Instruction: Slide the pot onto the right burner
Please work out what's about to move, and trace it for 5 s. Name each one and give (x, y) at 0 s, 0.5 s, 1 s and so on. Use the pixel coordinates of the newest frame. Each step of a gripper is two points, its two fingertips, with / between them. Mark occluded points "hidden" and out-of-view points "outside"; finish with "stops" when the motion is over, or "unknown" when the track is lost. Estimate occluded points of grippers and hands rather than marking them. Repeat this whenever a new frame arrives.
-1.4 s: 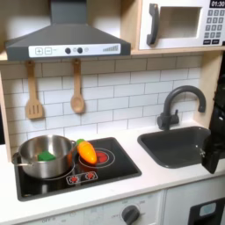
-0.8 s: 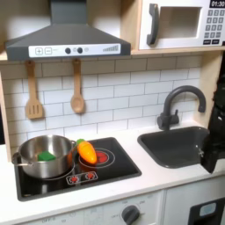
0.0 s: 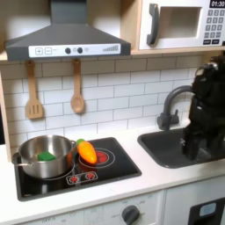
gripper: (191, 157)/(209, 150) (165, 154)/(183, 146) (145, 151)/(163, 141) (134, 141)/(152, 132) (116, 150)/(134, 141) (99, 157)/(117, 146) (87, 160)/(105, 148) (77, 160)/(95, 147) (56, 156)/(74, 141) (47, 161)/(65, 146) (54, 160)/(72, 148)

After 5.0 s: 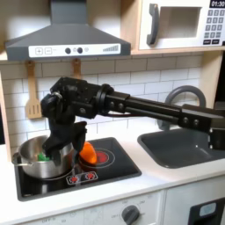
gripper: (54, 160)/(72, 148) (67, 163)/(84, 150) (67, 167)/(84, 153) (67, 167)/(85, 153) (65, 167)/(82, 153) (51, 168)/(67, 154) (35, 161)/(51, 147) (28, 146)/(44, 133) (32, 139)/(49, 128) (29, 152)/(46, 141) (30, 160)/(47, 149)

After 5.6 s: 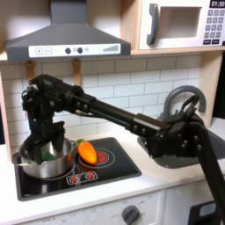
green block: (46, 157) (46, 157) (46, 157) (46, 157) (46, 157) (46, 158) (47, 159) (47, 160) (48, 161) (49, 161) (51, 162)
gripper: (35, 159)/(51, 148) (38, 151)/(55, 141) (38, 150)/(55, 140) (38, 157)/(54, 146) (39, 161)/(55, 151) (37, 164)/(54, 154) (38, 167)/(54, 157) (38, 167)/(54, 157) (38, 168)/(54, 158) (40, 170)/(57, 160) (44, 169)/(61, 159)

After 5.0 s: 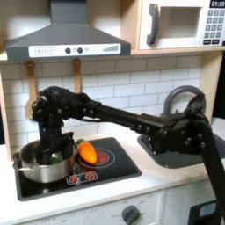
steel pot: (46, 161) (55, 160) (65, 158) (70, 157) (74, 157) (79, 157) (83, 157) (85, 157) (87, 158) stops
orange toy carrot: (86, 152) (87, 152) (94, 151) (97, 150) (99, 149) (101, 148) (102, 148) (103, 148) hidden hidden hidden
green block: (51, 162) (60, 161) (69, 158) (72, 158) (76, 157) (80, 157) (85, 157) (88, 157) (90, 157) stops
gripper: (44, 169)/(61, 159) (54, 166)/(71, 156) (63, 161)/(80, 152) (66, 161)/(83, 152) (74, 158)/(91, 150) (81, 157)/(97, 148) (85, 156)/(102, 148) (87, 156)/(103, 147) (89, 156)/(105, 147) stops

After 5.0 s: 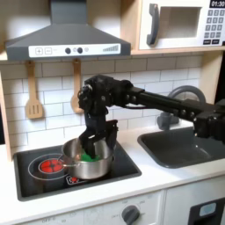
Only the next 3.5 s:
gripper: (90, 156)/(106, 147) (92, 149)/(108, 140) (92, 144)/(109, 134) (94, 144)/(112, 134) (101, 151)/(121, 140) (112, 168)/(132, 157) (120, 177)/(142, 165) (125, 181)/(147, 170)

